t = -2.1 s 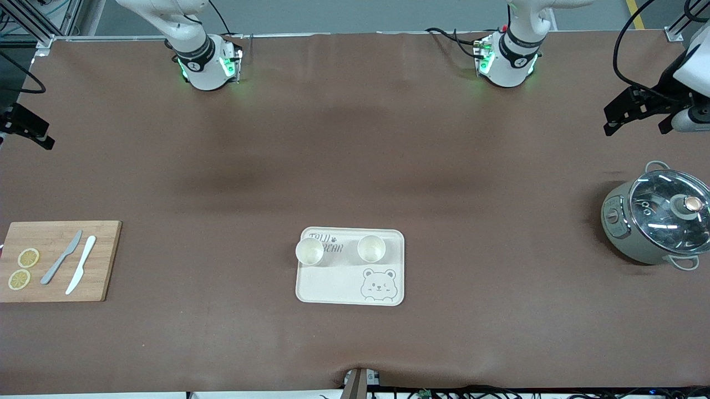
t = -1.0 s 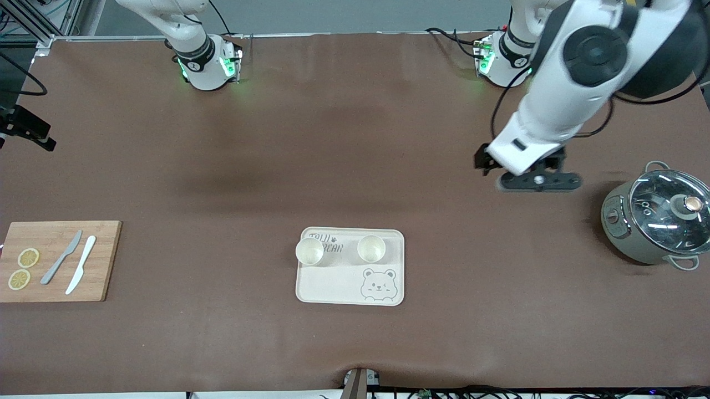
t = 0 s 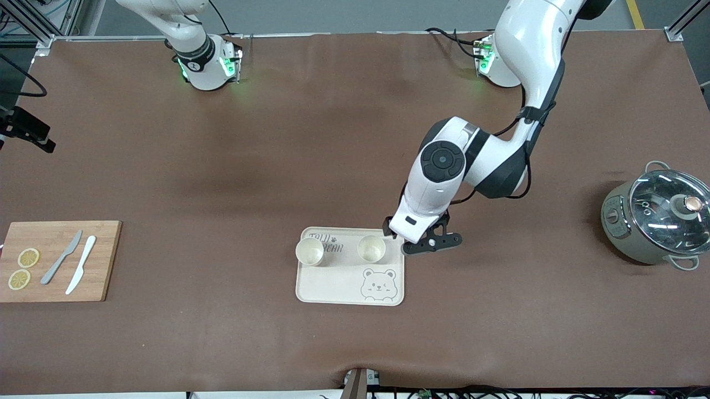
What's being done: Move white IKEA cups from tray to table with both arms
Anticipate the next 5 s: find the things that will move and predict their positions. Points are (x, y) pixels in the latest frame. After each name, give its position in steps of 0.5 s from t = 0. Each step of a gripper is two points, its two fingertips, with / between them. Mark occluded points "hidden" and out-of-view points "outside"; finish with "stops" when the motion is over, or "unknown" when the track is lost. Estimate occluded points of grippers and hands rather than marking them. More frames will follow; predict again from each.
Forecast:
white cup: (372, 248) (372, 248) (372, 248) (372, 248) (371, 248) (371, 248) (393, 252) (460, 248) (495, 231) (522, 213) (530, 210)
robot's left gripper: (394, 236)/(427, 230) (386, 251)/(418, 245) (381, 257)/(413, 252) (369, 253)/(399, 249) (372, 249)/(389, 247) (379, 249)/(380, 249) (394, 253)/(395, 253) (473, 247)/(474, 247) (519, 219)/(520, 219) (537, 210)/(539, 209) (534, 227)/(556, 219)
robot's right gripper: (3, 147)/(52, 149) (9, 155)/(57, 156) (52, 188)/(97, 186) (86, 211)/(126, 208) (137, 223)/(170, 222) (181, 240)/(212, 242) (233, 239)/(261, 248) (267, 236)/(295, 245) (272, 234)/(299, 244) (289, 236)/(308, 244) (298, 240)/(301, 241)

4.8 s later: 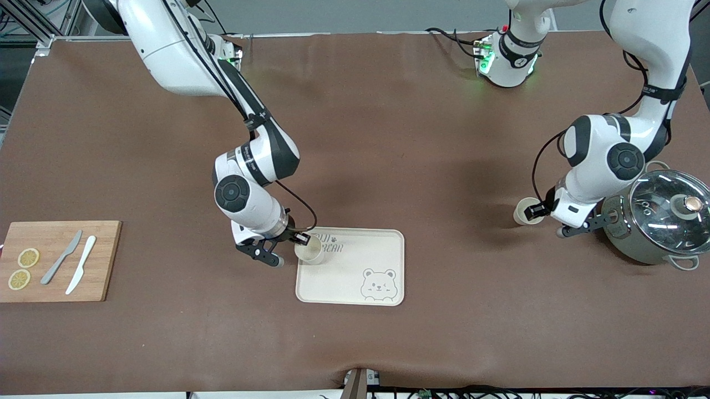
white cup: (308, 250) (312, 249) (286, 254) (228, 246) (178, 222) (150, 213) (153, 205) stops
robot's left gripper: (529, 218)/(545, 213) (551, 245)/(582, 235) (569, 248)/(601, 236) (619, 230)/(656, 219) (647, 192)/(690, 181) (663, 168)/outside (663, 150)/outside (642, 122)/(692, 116) (623, 118)/(673, 115) (624, 120)/(674, 116) (624, 124)/(673, 121)
robot's right gripper: (296, 239)/(302, 242) (300, 242)/(300, 243) (273, 246)/(273, 246) (212, 239)/(212, 239) (158, 217)/(159, 217) (132, 211)/(132, 211) (136, 202)/(136, 202) (136, 203)/(138, 203) (123, 203)/(143, 204) (89, 234)/(122, 230) (67, 243)/(105, 237)

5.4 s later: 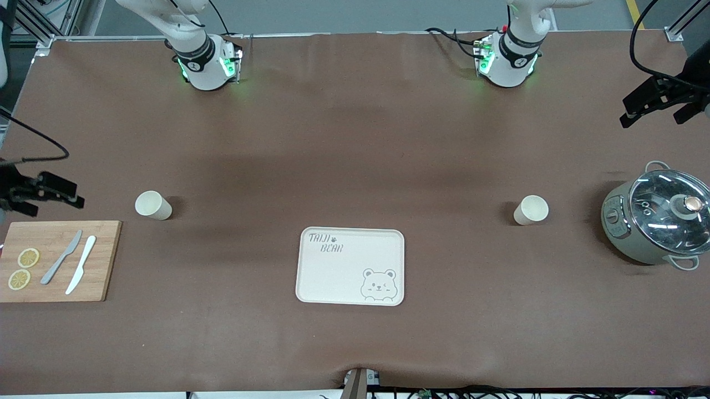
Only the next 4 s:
robot's right gripper: (38, 211)/(81, 204) (23, 150)/(69, 150) (37, 151)/(83, 148) (38, 149)/(84, 145) (33, 145)/(80, 139) (27, 140)/(75, 134) (20, 133)/(68, 130) stops

